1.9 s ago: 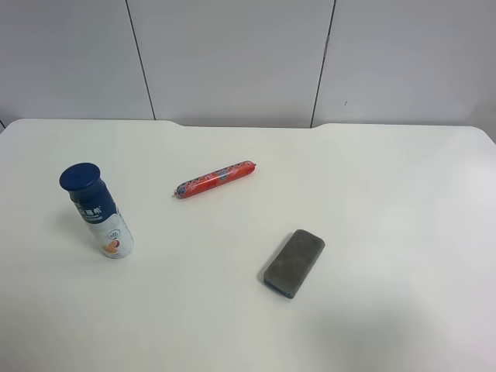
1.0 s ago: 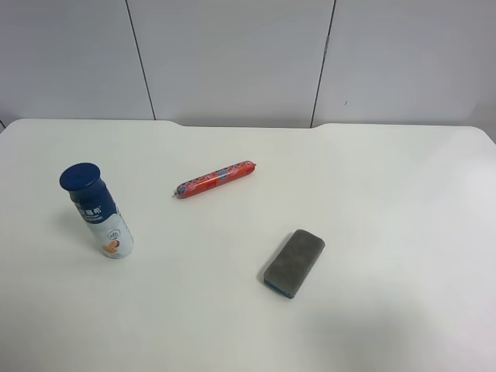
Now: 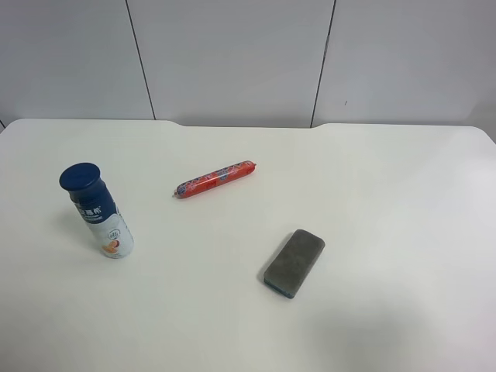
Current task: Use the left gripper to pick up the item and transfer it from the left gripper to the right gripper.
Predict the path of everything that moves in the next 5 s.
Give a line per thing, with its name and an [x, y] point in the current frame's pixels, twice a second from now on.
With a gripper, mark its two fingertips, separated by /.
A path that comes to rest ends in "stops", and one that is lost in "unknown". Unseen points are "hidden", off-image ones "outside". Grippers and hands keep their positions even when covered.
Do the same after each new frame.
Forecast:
blue and white yogurt bottle: [96, 211] [96, 211] [96, 211] [96, 211] [96, 211] [96, 211] [96, 211] [96, 211] [98, 211] [100, 211] [107, 184]
left gripper: outside outside [0, 140]/[74, 154] [5, 158]/[88, 171] [20, 177]/[106, 190] [44, 183]/[122, 195] [53, 184]/[127, 196] [61, 195]/[132, 207] [70, 197]/[125, 205] [78, 198]/[118, 203] [84, 171]/[121, 173]

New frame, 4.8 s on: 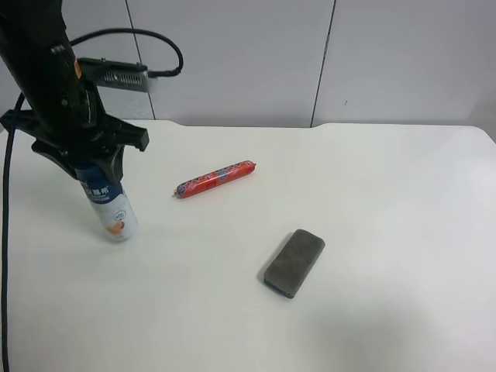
blue and white yogurt bottle: [102, 192] [118, 166] [171, 157] [194, 152] [212, 148] [216, 150] [219, 151] [224, 151] [228, 150] stops
left gripper: [81, 180]/[117, 184] [90, 153]/[128, 149] [139, 146]/[175, 135] [156, 139]/[193, 124] [169, 133]/[207, 116] [170, 134]/[209, 117] [171, 135]/[212, 118] [173, 136]/[214, 118] [176, 136]/[216, 116] [178, 136]/[218, 114] [180, 136]/[221, 112]
right gripper: outside outside outside outside outside outside outside [317, 198]/[358, 123] [281, 213]/[314, 136] [269, 215]/[299, 141] [258, 218]/[284, 146]

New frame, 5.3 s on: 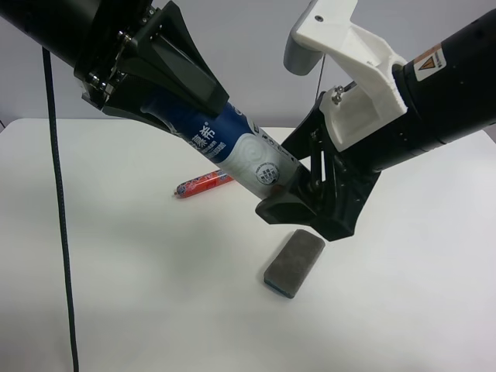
left gripper: [180, 136]/[222, 112] [181, 134]/[223, 109] [177, 133]/[229, 101] [167, 129]/[244, 83] [147, 114]/[182, 54] [83, 69]/[118, 16] [28, 16]/[58, 0] outside outside outside outside
right gripper: [258, 212]/[282, 149] [263, 202]/[279, 155] [264, 203]/[279, 156] [266, 207]/[280, 160] stops

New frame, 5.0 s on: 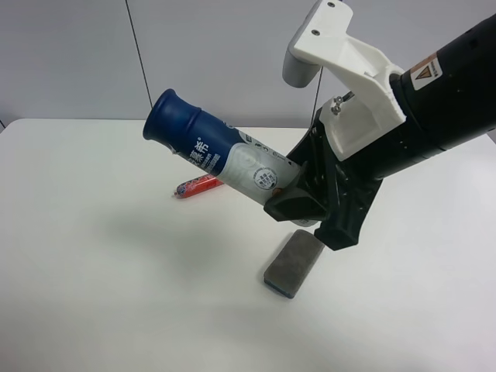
blue and white yogurt bottle: [230, 157] [233, 155] [286, 150] [348, 134] [381, 133] [349, 169] [338, 183] [334, 191] [332, 193] stops
right gripper: [267, 210]/[281, 162] [264, 208]/[284, 162] [305, 196]/[328, 161] [351, 171]/[372, 136] [376, 162]/[394, 130] [346, 189]/[361, 163] [334, 198]/[351, 176] [331, 213]/[350, 194] [328, 213]/[356, 192] [326, 212]/[361, 189] [397, 185]/[419, 161]

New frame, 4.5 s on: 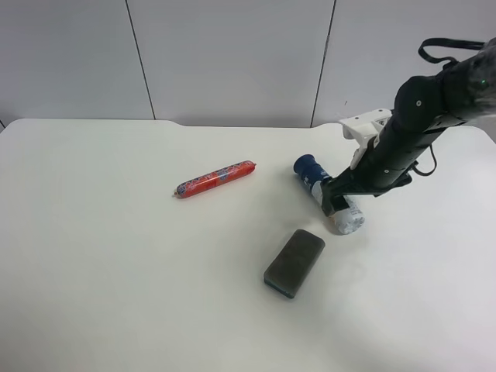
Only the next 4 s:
right gripper: [325, 212]/[361, 189] [400, 184]/[421, 160] [474, 156]/[482, 131] outside outside outside outside outside outside

